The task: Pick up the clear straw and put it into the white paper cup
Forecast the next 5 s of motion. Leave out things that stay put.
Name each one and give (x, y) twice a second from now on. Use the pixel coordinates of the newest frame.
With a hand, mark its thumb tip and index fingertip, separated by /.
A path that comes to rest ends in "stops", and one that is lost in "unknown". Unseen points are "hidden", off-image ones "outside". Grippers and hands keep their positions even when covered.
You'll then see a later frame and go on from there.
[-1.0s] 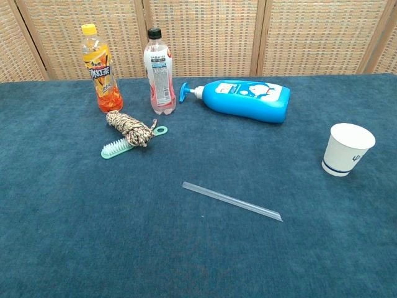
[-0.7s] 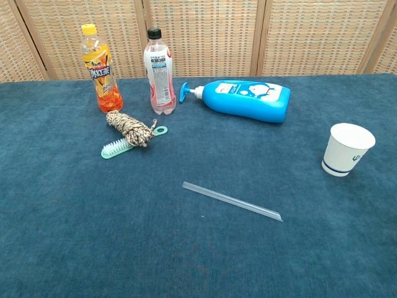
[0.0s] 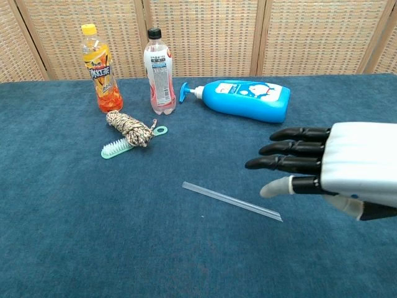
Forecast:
clear plastic straw: (233, 201) (233, 201) (233, 201) (247, 186) (246, 188) (246, 188) (246, 188) (246, 188) (247, 189) (245, 174) (230, 135)
robot hand: (319, 192)/(261, 193) (276, 210)/(225, 209) (264, 209)/(239, 210) (278, 188)/(259, 186) (279, 182)/(239, 166) (238, 177)/(224, 156) (215, 188)/(210, 172) (218, 190)/(215, 177) (224, 191)/(221, 181) (223, 178)/(221, 171) (211, 133)/(208, 129)

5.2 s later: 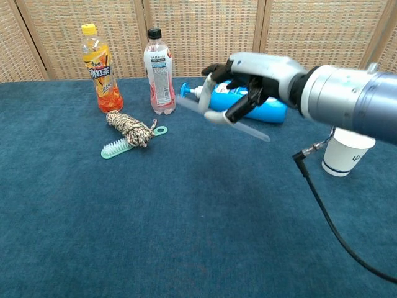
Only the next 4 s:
clear plastic straw: (223, 119) (277, 69) (332, 72) (336, 87) (332, 102) (330, 115) (332, 124) (334, 129) (334, 129)
robot hand: (206, 115)/(202, 112) (263, 52)/(259, 49) (324, 56)/(319, 53) (326, 68)/(322, 65) (322, 83)/(318, 81) (320, 96)/(316, 94) (319, 107)/(318, 100) (320, 111)/(316, 92) (355, 107)/(343, 55)

